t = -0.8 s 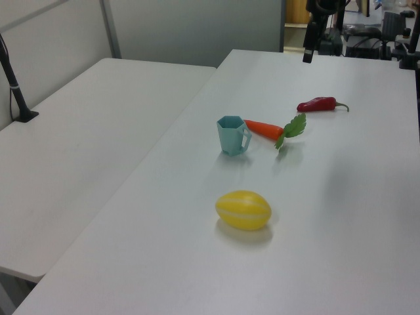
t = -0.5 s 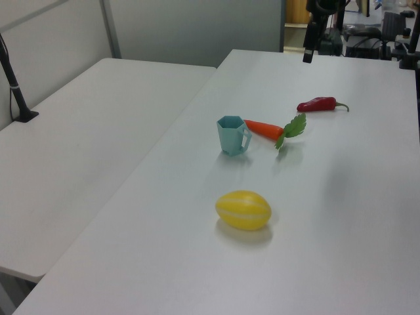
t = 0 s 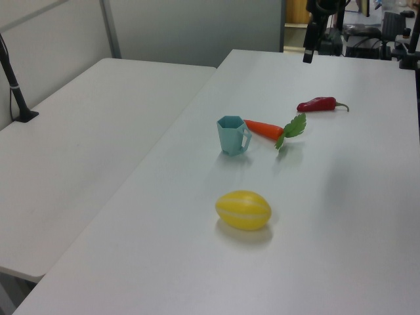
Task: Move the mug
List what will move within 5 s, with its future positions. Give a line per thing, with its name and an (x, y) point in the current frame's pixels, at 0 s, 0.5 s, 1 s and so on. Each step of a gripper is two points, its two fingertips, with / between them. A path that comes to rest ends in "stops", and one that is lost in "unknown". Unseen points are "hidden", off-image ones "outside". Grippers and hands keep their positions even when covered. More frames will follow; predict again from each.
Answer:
gripper: (314, 50)/(307, 62) (314, 51)/(306, 63) (301, 56)/(293, 67) (284, 69)/(274, 81) (270, 90)/(257, 100) (262, 112)/(248, 123) (255, 126)/(243, 136) (254, 134)/(244, 143) (251, 139)/(247, 143) (246, 137)/(242, 142) (244, 136)/(241, 139)

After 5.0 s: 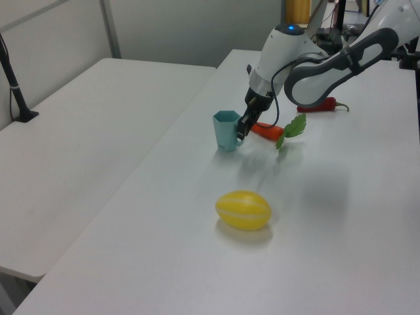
teal hexagonal mug: (228, 131) (247, 94) (275, 68) (315, 74) (338, 107) (339, 131) (339, 137) (343, 139) stops
gripper: (244, 134)/(240, 138) (255, 100)/(252, 103) (290, 65)/(287, 68) (339, 68)/(339, 71) (357, 101)/(358, 104) (358, 126)/(359, 130) (356, 132)/(358, 136) (359, 133)/(364, 142) (365, 125)/(372, 138) (364, 80)/(366, 93) (352, 43)/(341, 54)

